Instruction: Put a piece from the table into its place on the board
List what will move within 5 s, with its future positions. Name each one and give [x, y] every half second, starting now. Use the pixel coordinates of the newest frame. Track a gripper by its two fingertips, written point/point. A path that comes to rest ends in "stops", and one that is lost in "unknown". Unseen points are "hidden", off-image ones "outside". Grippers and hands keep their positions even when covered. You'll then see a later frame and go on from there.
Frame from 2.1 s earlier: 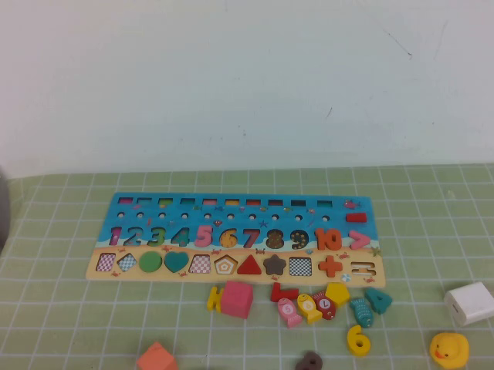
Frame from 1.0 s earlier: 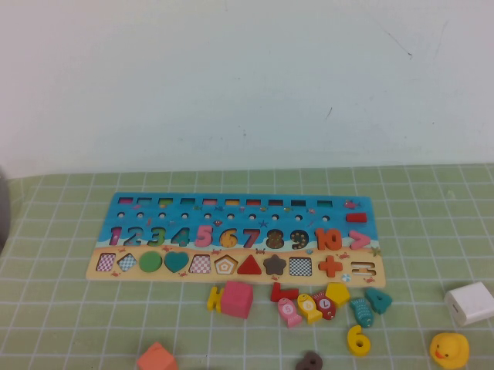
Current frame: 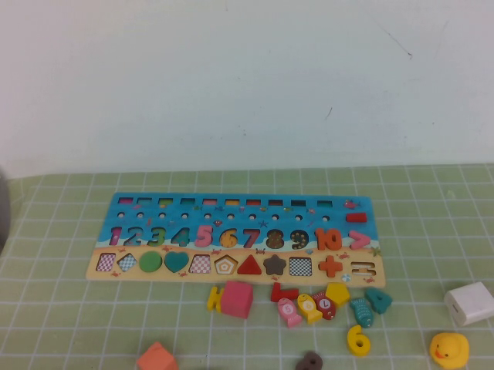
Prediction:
yellow number 6 piece: [358, 341] [358, 341] [358, 341] [358, 341] [356, 335] [352, 327] [334, 305] [262, 230] [221, 232] [218, 224] [230, 228]
robot's right gripper: outside [492, 292]/[492, 292] [408, 344]/[408, 344] [339, 335]/[366, 322] [347, 342]/[375, 330] [352, 345]/[372, 337] [321, 310]/[340, 306] [250, 231]/[267, 224] [208, 235]/[224, 227] [204, 227]/[219, 220] [220, 225]/[236, 220]

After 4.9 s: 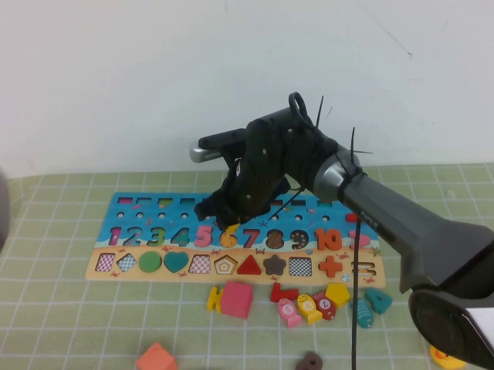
yellow number 6 piece: [230, 226] [228, 235] stops
robot's right gripper: [220, 224]/[236, 218] [221, 237]/[237, 232] [217, 238]/[237, 231] [211, 222]/[228, 217] [211, 213]/[211, 213] [218, 218]/[218, 218] [227, 223]/[227, 223] [234, 200]/[234, 200] [235, 99]/[235, 99] [264, 19]/[264, 19] [442, 131]/[442, 131]

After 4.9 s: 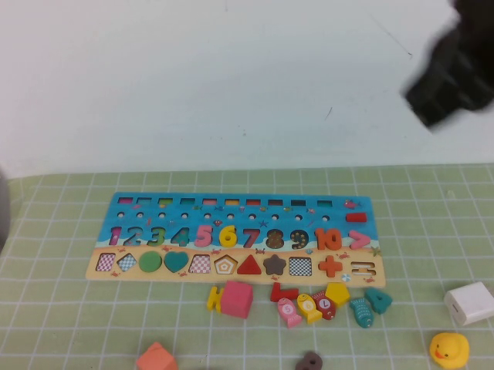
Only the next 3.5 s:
robot's right gripper: [410, 105]/[410, 105] outside outside outside outside outside outside outside

